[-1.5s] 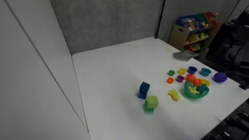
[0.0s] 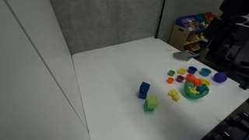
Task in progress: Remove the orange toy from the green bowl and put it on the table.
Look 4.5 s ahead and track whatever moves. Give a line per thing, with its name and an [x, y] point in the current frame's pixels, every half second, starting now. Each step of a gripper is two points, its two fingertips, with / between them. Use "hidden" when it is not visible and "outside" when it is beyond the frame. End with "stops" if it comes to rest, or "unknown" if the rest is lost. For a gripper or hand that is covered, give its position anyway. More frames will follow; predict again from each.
orange toy: [196, 82] [196, 82] [196, 82] [196, 82] [196, 82] [196, 82] [194, 78] [179, 78] [167, 83] [162, 89]
small orange cup: [170, 80] [170, 80] [170, 80] [170, 80] [170, 80] [170, 80] [170, 80] [170, 81] [174, 84] [179, 87]
gripper: [216, 42]/[203, 48] [207, 53]/[197, 58] [200, 65]/[194, 70] [197, 72]/[191, 78] [196, 74]/[191, 80] [197, 76]/[193, 81] [194, 75]/[192, 77] [187, 65]/[185, 67] [186, 54]/[180, 60] [197, 40]/[187, 46]

